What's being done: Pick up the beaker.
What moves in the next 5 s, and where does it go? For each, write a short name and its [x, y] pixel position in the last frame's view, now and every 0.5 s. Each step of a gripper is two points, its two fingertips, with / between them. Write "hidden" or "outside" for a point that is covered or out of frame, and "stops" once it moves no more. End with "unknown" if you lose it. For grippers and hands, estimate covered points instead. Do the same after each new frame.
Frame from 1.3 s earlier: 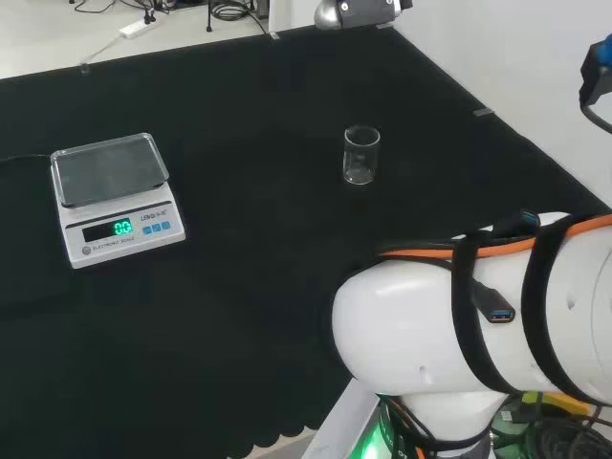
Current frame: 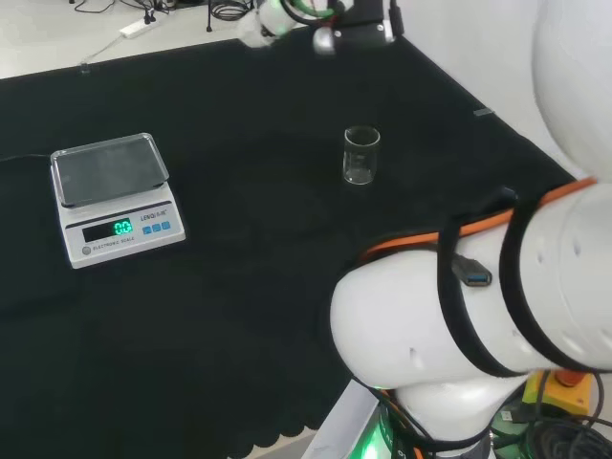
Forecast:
robot gripper with white fingers: [249, 34]/[271, 0] [292, 60]/[313, 22] [335, 85]/[356, 44] [353, 103]/[374, 60] [333, 110]/[354, 67] [316, 129]/[334, 86] [307, 147]/[322, 105] [326, 150]/[338, 110] [338, 160]/[342, 123] [349, 169]/[346, 137] [346, 170]/[347, 140]

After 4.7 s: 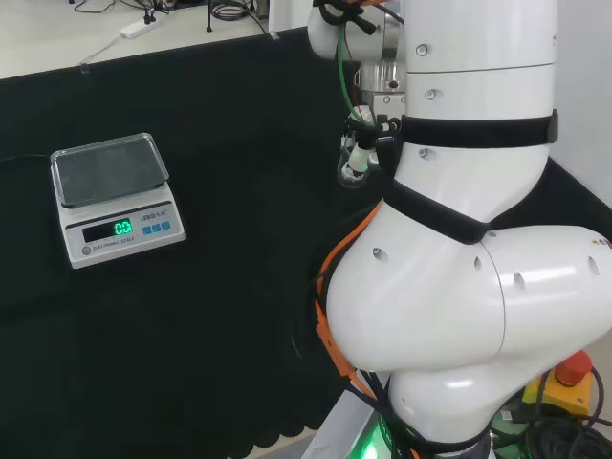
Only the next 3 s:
clear glass beaker: [356, 159] [354, 153] [343, 128] [306, 118] [270, 116] [241, 117] [207, 120]
robot gripper with white fingers: [349, 173]/[348, 142] [343, 168]/[346, 138] [334, 143]/[336, 112] [298, 133]/[297, 100] [262, 131]/[260, 97] [233, 133]/[229, 98] [200, 138]/[195, 101]

